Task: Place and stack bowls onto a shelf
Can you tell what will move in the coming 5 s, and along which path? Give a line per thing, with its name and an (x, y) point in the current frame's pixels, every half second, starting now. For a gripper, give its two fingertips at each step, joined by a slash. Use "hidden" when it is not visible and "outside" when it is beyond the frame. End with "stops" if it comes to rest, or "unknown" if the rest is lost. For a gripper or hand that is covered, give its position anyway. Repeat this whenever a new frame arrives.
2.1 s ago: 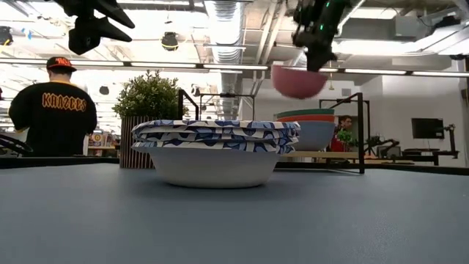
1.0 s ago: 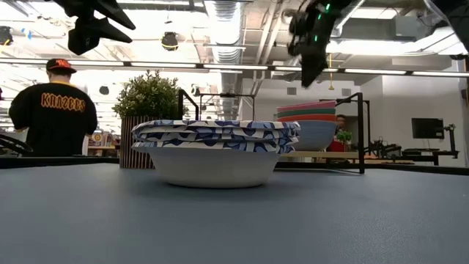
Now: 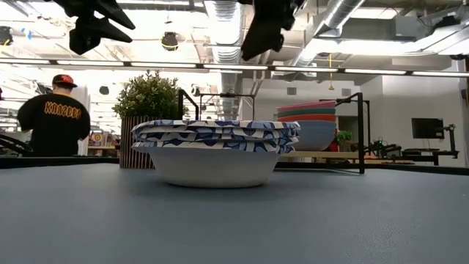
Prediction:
blue-patterned paper bowl: (216, 144) (216, 144) (216, 144) (216, 136) (201, 139) (198, 121) (186, 121) (169, 138) stops
blue-patterned paper bowl: (215, 150) (215, 150) (215, 150) (217, 144) (202, 148) (197, 129) (185, 129) (170, 146) stops
blue-patterned paper bowl: (215, 157) (215, 157) (215, 157) (216, 153) (202, 155) (196, 137) (183, 137) (169, 154) stops
blue-patterned paper bowl: (214, 164) (214, 164) (214, 164) (215, 161) (201, 164) (194, 145) (180, 146) (166, 164) stops
robot's right gripper: (243, 53)/(244, 61) (248, 102)/(250, 108) (246, 112)/(247, 117) (240, 132)/(242, 136) (231, 114)/(233, 118) (231, 129)/(233, 132) (226, 124)/(229, 128) (219, 113)/(222, 117) (226, 124)/(229, 128) stops

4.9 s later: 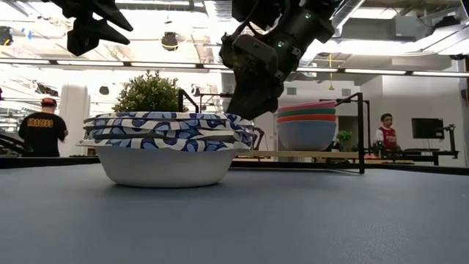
blue-patterned paper bowl: (169, 138) (169, 138) (172, 138) (178, 135) (195, 118) (215, 108) (229, 124) (233, 138) stops
blue-patterned paper bowl: (166, 164) (166, 164) (171, 163) (174, 160) stops
robot's right gripper: (225, 124)/(229, 128) (220, 119)/(224, 124) (219, 126)/(222, 132) (224, 131)/(224, 131) (216, 91)/(216, 91) (248, 88)/(248, 88) (250, 107)/(250, 107) (247, 117)/(249, 118) (239, 67)/(242, 74) (273, 39)/(258, 51) (264, 55)/(242, 63)

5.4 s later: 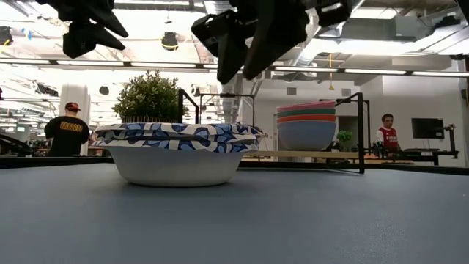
blue-patterned paper bowl: (178, 147) (178, 147) (178, 138) (179, 113) (179, 89) (191, 85) (209, 94) (227, 103) (234, 111) (234, 119) (234, 131)
robot's right gripper: (248, 80)/(224, 85) (249, 127)/(227, 130) (244, 128)/(228, 130) (235, 130)/(235, 130) (223, 70)/(223, 70) (232, 43)/(232, 43) (249, 64)/(249, 64) (239, 70)/(239, 70) (237, 99)/(237, 99) (237, 110)/(237, 110) (235, 109)/(235, 109)

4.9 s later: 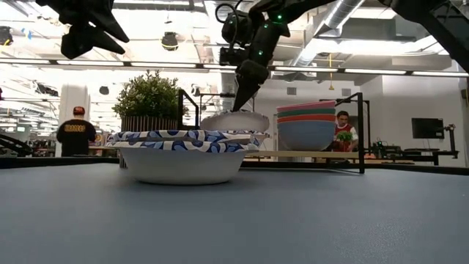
blue-patterned paper bowl: (234, 125) (234, 136) stops
blue-patterned paper bowl: (182, 154) (182, 154) (182, 154) (182, 154) (182, 154) (182, 154) (183, 154) (190, 148) (206, 125) (222, 101) (234, 87)
robot's right gripper: (235, 109)/(235, 109) (243, 95)/(241, 98) (239, 36)/(226, 48) (233, 90)/(218, 99) (216, 116)/(202, 122) (214, 134)/(202, 139) (208, 136)/(203, 138) (212, 125)/(212, 125) (210, 54)/(210, 54) (236, 43)/(236, 43) (228, 68)/(228, 68)

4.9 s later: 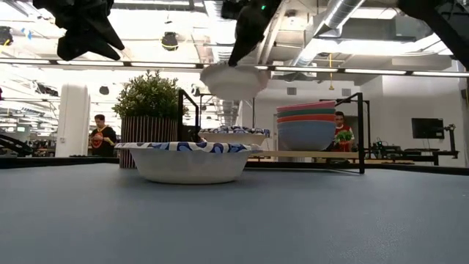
blue-patterned paper bowl: (234, 81) (232, 109) (235, 124) (236, 134) stops
blue-patterned paper bowl: (188, 163) (188, 163) (188, 163) (188, 163) (188, 163) (188, 163) (189, 148) (190, 111) (191, 74) (218, 55) (236, 93)
robot's left gripper: (120, 58)/(124, 50) (120, 59)/(125, 51) (118, 61)/(123, 54) (118, 61)/(123, 53) (118, 61)/(123, 53) (116, 63)/(120, 56) (113, 65)/(117, 59) stops
robot's right gripper: (230, 63)/(230, 63) (227, 93)/(227, 93) (230, 111)/(230, 111) (231, 112)/(232, 113) (229, 45)/(225, 53) (235, 90)/(220, 98) (236, 147)/(222, 152) (229, 155)/(227, 156) (217, 95)/(217, 95) (232, 11)/(232, 11) (237, 80)/(237, 80)

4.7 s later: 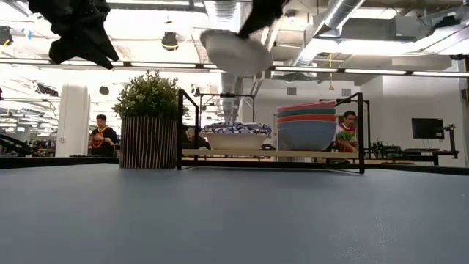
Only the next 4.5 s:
blue-patterned paper bowl: (236, 53) (236, 120) (236, 125) (236, 130) stops
robot's left gripper: (113, 67)/(118, 60) (113, 67)/(118, 61) (113, 67)/(118, 61) (113, 67)/(119, 61) (104, 63)/(109, 54) (130, 42)/(133, 34) (116, 32)/(114, 22) (124, 55)/(120, 44) (123, 58)/(119, 46) (121, 68)/(117, 57)
robot's right gripper: (239, 35)/(239, 35) (236, 105)/(236, 105) (237, 114)/(237, 115) (235, 54)/(237, 60) outside outside outside/(366, 7) (384, 16)/(373, 37) (373, 58)/(363, 76) (367, 65)/(360, 83)

